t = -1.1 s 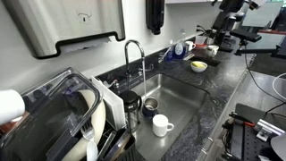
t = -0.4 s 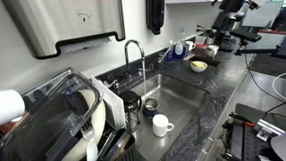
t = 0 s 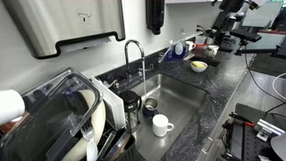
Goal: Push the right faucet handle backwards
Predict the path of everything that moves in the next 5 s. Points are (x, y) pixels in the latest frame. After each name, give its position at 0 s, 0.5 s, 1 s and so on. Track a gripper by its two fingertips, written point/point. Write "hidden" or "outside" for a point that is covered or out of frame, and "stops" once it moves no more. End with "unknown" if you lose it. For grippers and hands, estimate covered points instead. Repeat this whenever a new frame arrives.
gripper: (214, 36)/(211, 38) (214, 36)/(211, 38) (204, 34)/(202, 37) (190, 39)/(188, 43) (176, 44)/(174, 49) (169, 51)/(166, 56) (168, 51)/(166, 55) (161, 54)/(159, 59) (159, 57)/(157, 62) (157, 62)/(154, 68) (155, 64)/(152, 68)

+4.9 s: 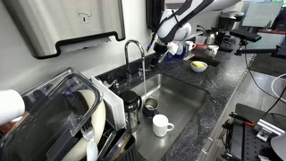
gripper: (155, 64)/(152, 69) (154, 65)/(153, 67) (153, 66)/(153, 66) (153, 66)/(153, 66) (153, 65)/(153, 65) (153, 64)/(154, 65) (154, 63)/(155, 66) (155, 62)/(157, 68) (164, 63)/(166, 69) (171, 65)/(172, 69) (171, 62)/(173, 67)

